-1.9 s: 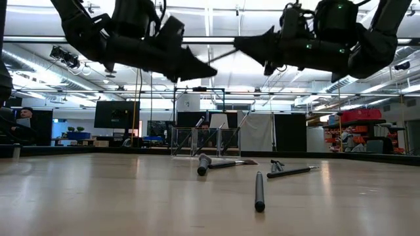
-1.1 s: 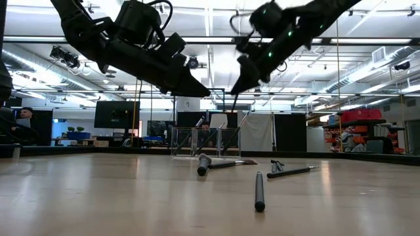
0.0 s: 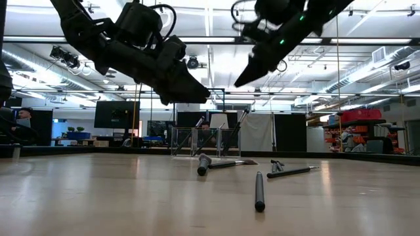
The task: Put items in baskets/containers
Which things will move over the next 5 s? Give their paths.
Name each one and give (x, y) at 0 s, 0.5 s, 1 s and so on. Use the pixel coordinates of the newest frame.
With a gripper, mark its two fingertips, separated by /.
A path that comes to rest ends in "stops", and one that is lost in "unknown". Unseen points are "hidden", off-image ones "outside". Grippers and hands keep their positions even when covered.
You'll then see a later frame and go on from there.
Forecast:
fine-tipped black brush with silver ferrule: (293, 172) (293, 172) (293, 172) (280, 171) (270, 168) (263, 162) (260, 150) (256, 138) (249, 134) (213, 87) (210, 52)
long black makeup brush: (259, 191) (259, 191) (259, 191) (260, 192) (249, 192) (238, 193) stops
black brush with dark narrow head: (279, 166) (279, 166) (279, 166) (278, 166) (274, 166) (270, 166) stops
small black makeup brush: (274, 167) (274, 167) (274, 167) (270, 167) (254, 166) (239, 165) stops
robot's left gripper: (206, 101)/(209, 95) (206, 102)/(208, 96) (212, 86)/(215, 78) (210, 100)/(215, 94) (223, 102)/(226, 92) (248, 120)/(253, 114) (248, 131)/(253, 128) (247, 143)/(252, 141) (248, 143)/(248, 143) (224, 105)/(224, 105) (212, 60)/(212, 59)
robot's right gripper: (234, 87)/(235, 86) (283, 96)/(269, 98) (312, 149)/(298, 148) (310, 186)/(295, 182) (295, 181)/(294, 180) (277, 156)/(276, 156) (266, 133)/(265, 133) (264, 132)/(264, 132) (254, 126)/(251, 125) (253, 54)/(250, 55) (251, 37)/(251, 40)

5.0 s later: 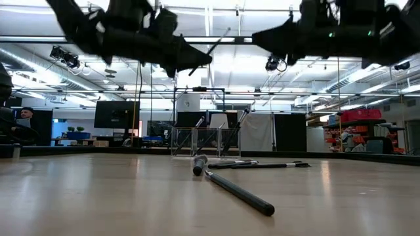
fine-tipped black brush with silver ferrule: (210, 52) (219, 69) (216, 94) (222, 114) (215, 128) (209, 138) (209, 138) hidden hidden hidden hidden
long black makeup brush: (240, 193) (240, 193) (240, 193) (240, 193) (240, 193) (240, 193) (240, 193) (240, 193) (240, 193) (251, 189) (271, 182)
robot's left gripper: (212, 60)/(212, 59) (222, 77)/(222, 77) (218, 103)/(218, 103) (223, 121)/(223, 121) (220, 123)/(223, 123) (225, 107)/(229, 106) (231, 112)/(232, 111) (222, 129)/(211, 128) (225, 156)/(210, 155) (216, 175)/(203, 176) (213, 181)/(212, 181)
robot's right gripper: (251, 37)/(251, 40) (228, 55)/(229, 58) (232, 64)/(235, 67) (232, 75)/(235, 77) (232, 77)/(235, 78) (232, 78)/(234, 79) (233, 56)/(232, 59) (232, 58)/(232, 62) (233, 60)/(232, 64) (233, 62)/(232, 66) (246, 73)/(244, 79)

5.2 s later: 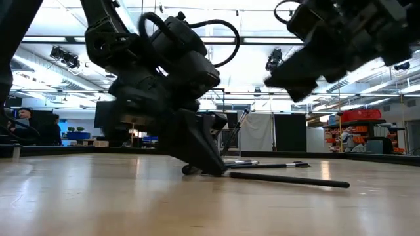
long black makeup brush: (278, 179) (281, 171) (277, 170) (274, 169) (272, 169) (268, 166) (267, 163) (266, 161) (227, 113) (195, 88) (177, 99)
robot's left gripper: (222, 176)/(221, 176) (239, 166)/(239, 166) (240, 164)/(240, 164) (244, 161)/(243, 161) (253, 151)/(251, 153) (247, 159)/(245, 162) (245, 160)/(244, 163) (244, 161)/(244, 162) (204, 113)/(203, 113) (190, 80)/(188, 80) (175, 99)/(174, 99)
robot's right gripper: (269, 73)/(263, 81) (275, 161)/(271, 162) (273, 176)/(272, 175) (275, 187)/(275, 187) (268, 177)/(268, 177) (261, 165)/(260, 165) (257, 158)/(256, 158) (257, 158)/(256, 158) (263, 168)/(262, 166) stops

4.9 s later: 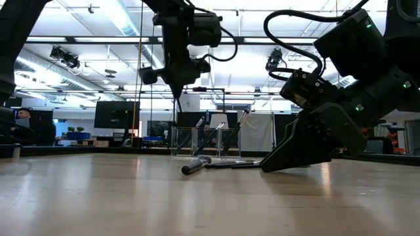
slim black makeup brush: (235, 132) (236, 132) (240, 133) (245, 133) (245, 133) (245, 133) (245, 133) (245, 133) hidden hidden hidden
fine-tipped black brush with silver ferrule: (209, 138) (210, 138) (213, 138) (219, 139) stops
long black makeup brush: (177, 96) (179, 113) (187, 128) (190, 138) stops
black brush with dark narrow head: (270, 166) (270, 166) (270, 166) (270, 166) (270, 166) (270, 166) (270, 166) (268, 165) (267, 163) (269, 160) (270, 157)
makeup brush with reddish bristles: (230, 164) (230, 164) (230, 164) (230, 164) (230, 164) (230, 164) (230, 164) (215, 161) (207, 159) stops
thick black makeup brush: (196, 165) (196, 165) (196, 165) (196, 165) (196, 165) (196, 165) (196, 165) (177, 164) (169, 164) (171, 164) (174, 165)
small black makeup brush: (239, 165) (239, 165) (239, 165) (239, 165) (239, 165) (239, 165) (239, 165) (227, 162) (219, 161) (215, 160) (211, 160)
clear three-compartment holder: (205, 142) (207, 143) (212, 143) (217, 143) stops
black brush with silver ferrule: (209, 139) (209, 139) (212, 139) (218, 140) stops
long brush with silver ferrule: (236, 132) (238, 132) (242, 133) (247, 133) (247, 133) (247, 133) (247, 133) (247, 133) hidden hidden hidden
robot's left gripper: (176, 95)/(175, 96) (178, 100)/(176, 100) (185, 107)/(181, 108) (198, 97)/(193, 101) (206, 67)/(205, 69) (227, 86)/(228, 84) (233, 91)/(234, 89) (256, 100)/(258, 96) (265, 140)/(268, 140) (258, 161)/(262, 163) (263, 161)/(266, 163)
robot's right gripper: (264, 170)/(262, 167) (264, 170)/(262, 167) (264, 170)/(262, 167) (263, 169)/(262, 166) (263, 134)/(260, 134) (292, 132)/(284, 128) (285, 162)/(279, 159) (284, 177)/(284, 177) (282, 168)/(281, 168) (280, 158)/(280, 158) (280, 157)/(280, 157)

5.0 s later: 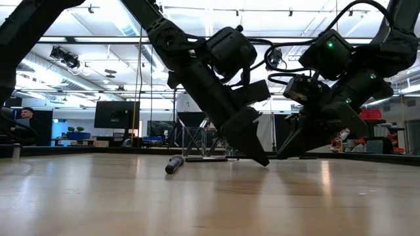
black brush with dark narrow head: (270, 157) (250, 114) (230, 72) (215, 39) (221, 48) (223, 55) (224, 64) (226, 96) (230, 109) (227, 127) (224, 136)
robot's left gripper: (263, 161)/(266, 163) (261, 161)/(261, 162) (220, 102)/(220, 102) (214, 43)/(214, 43) (224, 52)/(224, 52) (225, 59)/(225, 59) (224, 67)/(224, 66) (216, 86)/(219, 85) (214, 91)/(217, 90) (214, 91)/(217, 91) (203, 117)/(206, 115)
robot's right gripper: (280, 157)/(280, 157) (269, 143)/(267, 143) (266, 66)/(261, 72) (262, 65)/(260, 69) (227, 49)/(228, 54) (220, 37)/(220, 41) (219, 47)/(219, 47) (221, 81)/(222, 81) (220, 96)/(220, 96) (218, 113)/(220, 113) (210, 93)/(216, 95)

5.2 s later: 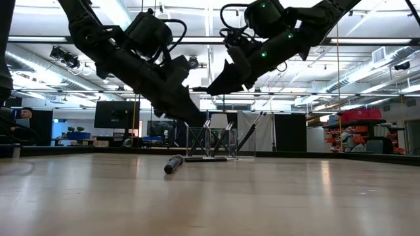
makeup brush with reddish bristles: (205, 159) (205, 159) (205, 159) (210, 155) (214, 150) (218, 145) (218, 144) (217, 144) (218, 145) (217, 146) (214, 144)
robot's left gripper: (201, 122)/(205, 121) (191, 148)/(196, 149) (191, 167)/(195, 168) (193, 166)/(194, 166) (210, 151)/(211, 151) (214, 144)/(215, 144) (214, 143)/(215, 143) (216, 144)/(217, 144) (215, 144)/(216, 144) stops
robot's right gripper: (207, 91)/(210, 93) (206, 91)/(209, 93) (209, 99)/(212, 101) (220, 122)/(222, 123) (238, 129)/(243, 136) (214, 140)/(220, 148) (216, 140)/(218, 143) (214, 134)/(218, 139) (213, 138)/(216, 143) (213, 139)/(215, 144) (213, 137)/(213, 138)

